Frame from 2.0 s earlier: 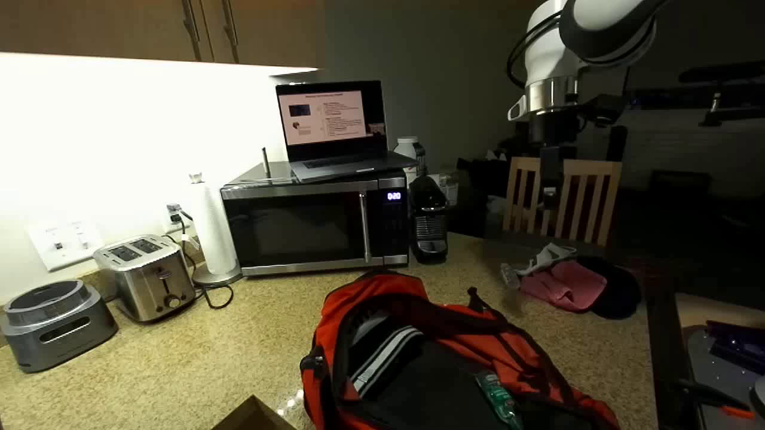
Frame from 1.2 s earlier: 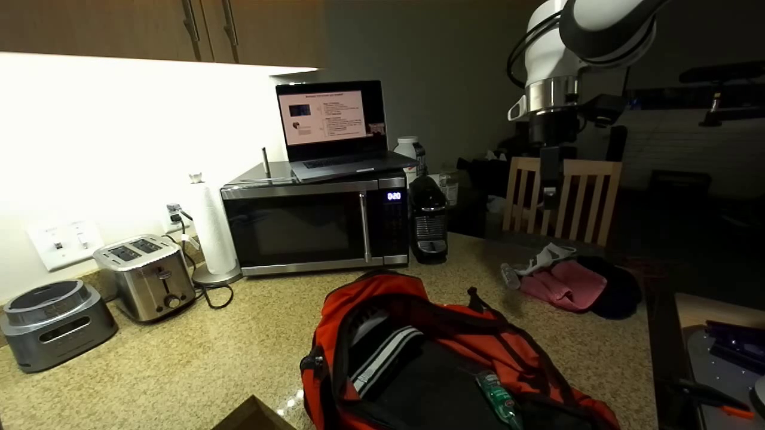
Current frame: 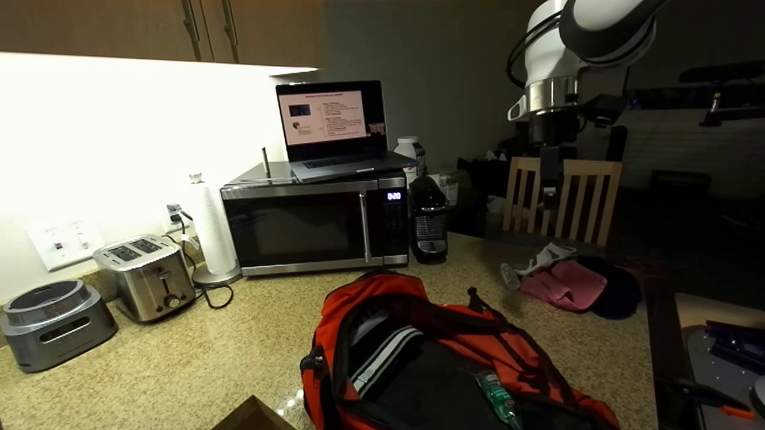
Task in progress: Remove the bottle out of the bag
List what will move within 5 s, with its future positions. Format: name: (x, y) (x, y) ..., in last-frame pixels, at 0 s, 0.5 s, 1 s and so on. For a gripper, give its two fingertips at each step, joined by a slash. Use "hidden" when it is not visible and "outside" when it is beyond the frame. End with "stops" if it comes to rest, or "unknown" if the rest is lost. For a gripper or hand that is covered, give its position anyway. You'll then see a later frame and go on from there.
black robot gripper: (549, 209)/(551, 201) (549, 209)/(551, 201) (531, 217)/(536, 208) (476, 236)/(489, 225) (464, 223)/(479, 213) (461, 227)/(478, 216) (460, 233)/(477, 222) (448, 276)/(467, 261) (454, 307)/(477, 285) (461, 318)/(486, 296) (463, 328)/(490, 305)

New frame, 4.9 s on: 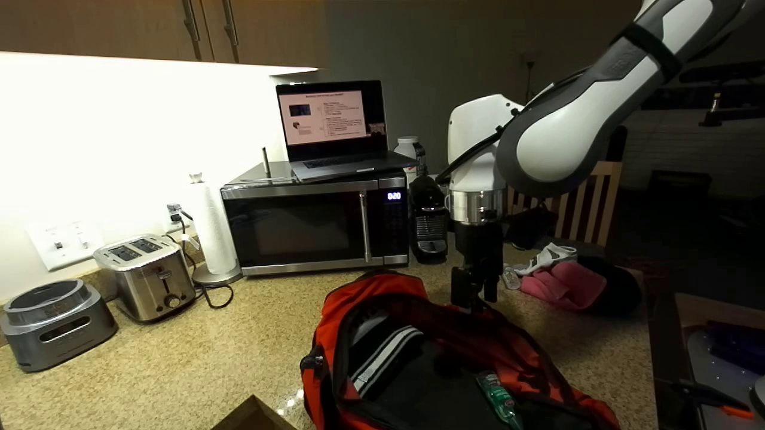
black robot gripper: (463, 325)/(490, 302) (465, 348)/(491, 323) (465, 355)/(491, 330) (466, 361)/(490, 334) (466, 363)/(490, 337) (464, 368)/(488, 342) (459, 384)/(483, 357) (455, 402)/(480, 374) (459, 409)/(483, 380) (468, 409)/(494, 380) (470, 401)/(498, 375)

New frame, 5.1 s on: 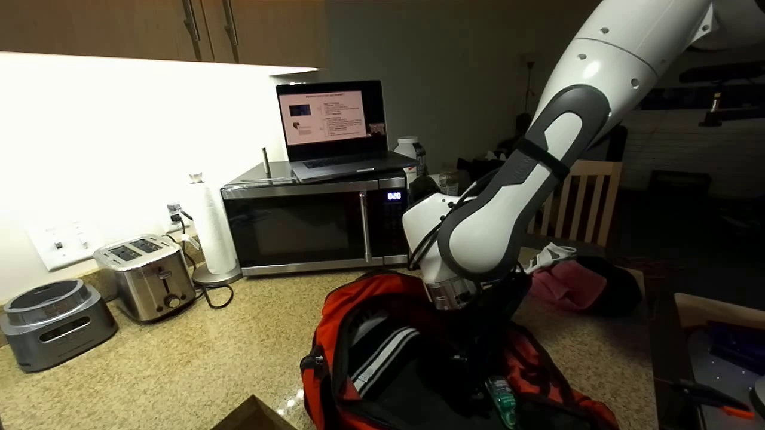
clear plastic bottle with green label: (502, 403) (502, 402) (494, 398) (471, 393) (455, 390) (462, 396) (474, 395) (471, 369) (469, 340) (480, 325) (495, 306)
black robot gripper: (470, 400)/(498, 374) (472, 390)/(491, 374) (463, 379)/(473, 371) (436, 369)/(445, 362) (423, 366)/(433, 359) (429, 372)/(438, 365) (439, 371)/(448, 363) (438, 343)/(447, 336) (440, 315)/(449, 309) (453, 302)/(463, 296) (471, 283)/(480, 278)

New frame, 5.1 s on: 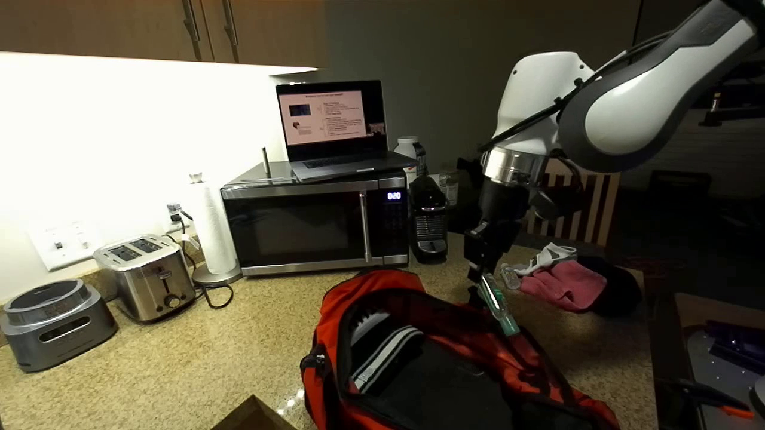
clear plastic bottle with green label: (497, 303) (501, 284) (502, 271) (505, 262) (505, 265) (499, 294) (501, 311) stops
black robot gripper: (473, 281)/(483, 276) (481, 262)/(493, 257) (485, 249)/(498, 246) (490, 239)/(506, 237) (493, 232)/(517, 230) (482, 265)/(513, 262) (452, 351)/(483, 343) (423, 406)/(449, 387) (431, 386)/(458, 364) (444, 354)/(475, 329) (457, 324)/(490, 305)

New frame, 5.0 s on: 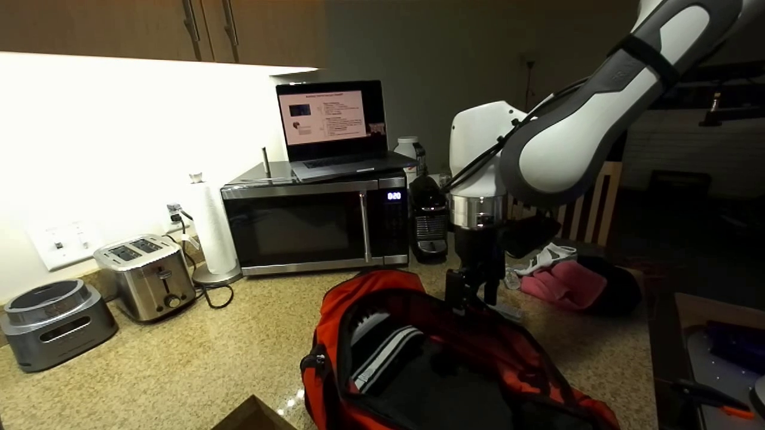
black robot gripper: (457, 324)/(490, 305) (475, 306)/(510, 287) (491, 283)/(526, 271) (492, 283)/(527, 272) (498, 279)/(535, 269) (504, 275)/(543, 266) (507, 272)/(543, 261) (507, 270)/(536, 255) (506, 274)/(527, 257) (506, 279)/(523, 262) (508, 295)/(520, 278)

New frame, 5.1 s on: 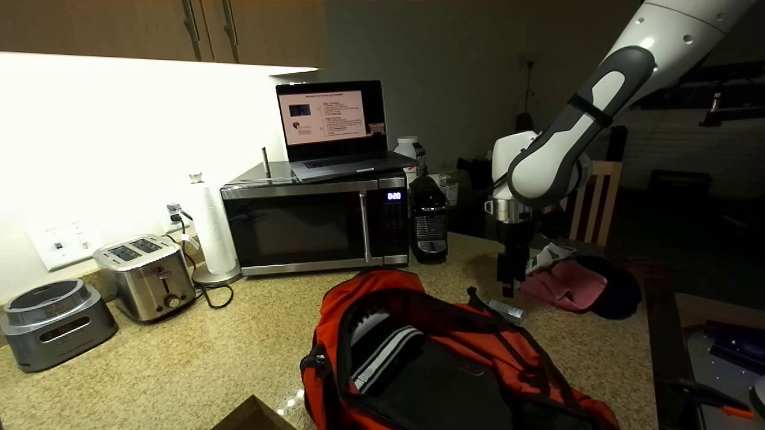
clear plastic bottle with green label: (501, 311) (501, 311) (501, 311) (502, 309) (503, 308) (503, 307) (499, 294) (496, 271) (499, 260) (506, 256) (512, 253)
black robot gripper: (508, 297)/(520, 281) (507, 305)/(519, 288) (505, 312)/(518, 295) (504, 316)/(516, 299) (504, 316)/(513, 302) (504, 316)/(512, 303) (500, 303)/(508, 291) (491, 277)/(503, 268) (492, 264)/(506, 258) (498, 260)/(514, 254) (505, 255)/(521, 250)

